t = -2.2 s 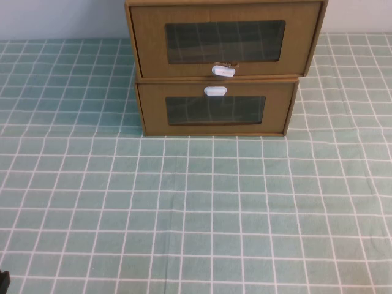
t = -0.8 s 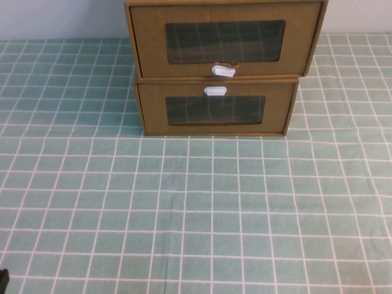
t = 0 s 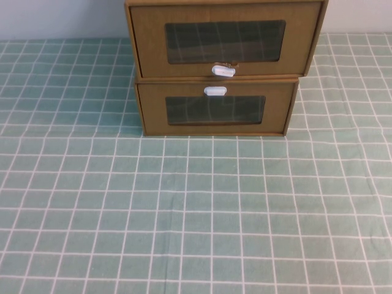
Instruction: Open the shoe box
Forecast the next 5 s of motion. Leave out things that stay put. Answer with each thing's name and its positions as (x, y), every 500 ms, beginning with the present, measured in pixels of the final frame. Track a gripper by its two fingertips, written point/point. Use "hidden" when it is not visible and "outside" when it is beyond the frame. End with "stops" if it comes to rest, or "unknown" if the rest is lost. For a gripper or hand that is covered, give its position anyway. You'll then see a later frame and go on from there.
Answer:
brown cardboard shoe box drawer: (225, 40) (225, 40) (225, 40) (225, 40) (225, 40) (226, 41) (227, 41) (228, 43) (231, 46) stops
left gripper: outside outside outside outside outside outside outside outside (197, 0)/(202, 1) (205, 0)/(209, 2) (210, 0)/(215, 2)
right gripper: outside outside outside outside (268, 55)/(292, 103) (257, 60)/(266, 102) (246, 65)/(241, 101) (240, 68)/(227, 98) (242, 67)/(230, 92) stops

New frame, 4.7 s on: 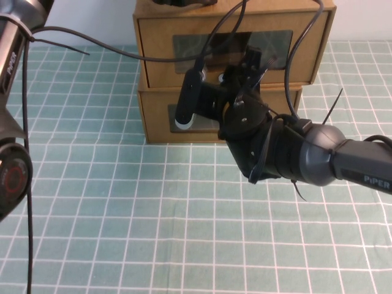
right gripper: (240, 65)/(230, 88) (246, 68)/(233, 92) (250, 76)/(233, 106) (250, 73)/(236, 98) (246, 62)/(233, 87) (244, 63)/(232, 87) (253, 68)/(235, 97) (265, 76)/(233, 117) (253, 72)/(231, 104) (239, 62)/(228, 86) (238, 66)/(229, 88)

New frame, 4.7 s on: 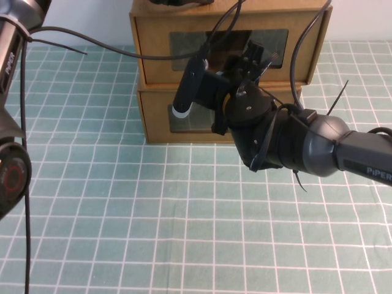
brown cardboard shoe box drawer: (229, 47) (230, 50) (231, 54) (231, 68) (228, 98) (228, 98) (219, 97) stops
left gripper: (206, 0)/(211, 2) (204, 0)/(209, 2) (202, 0)/(207, 2) (199, 0)/(204, 1) (196, 0)/(201, 1) (196, 0)/(201, 1) outside outside outside outside outside
right gripper: (238, 60)/(228, 83) (239, 70)/(229, 92) (240, 80)/(231, 100) (242, 113)/(229, 134) (244, 181)/(224, 207) (250, 168)/(222, 214) outside outside outside outside outside

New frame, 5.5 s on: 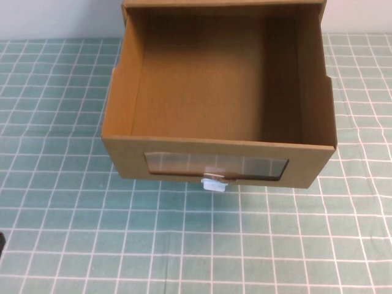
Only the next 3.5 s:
left gripper: (0, 233)/(2, 235) (7, 271)/(15, 273) stops

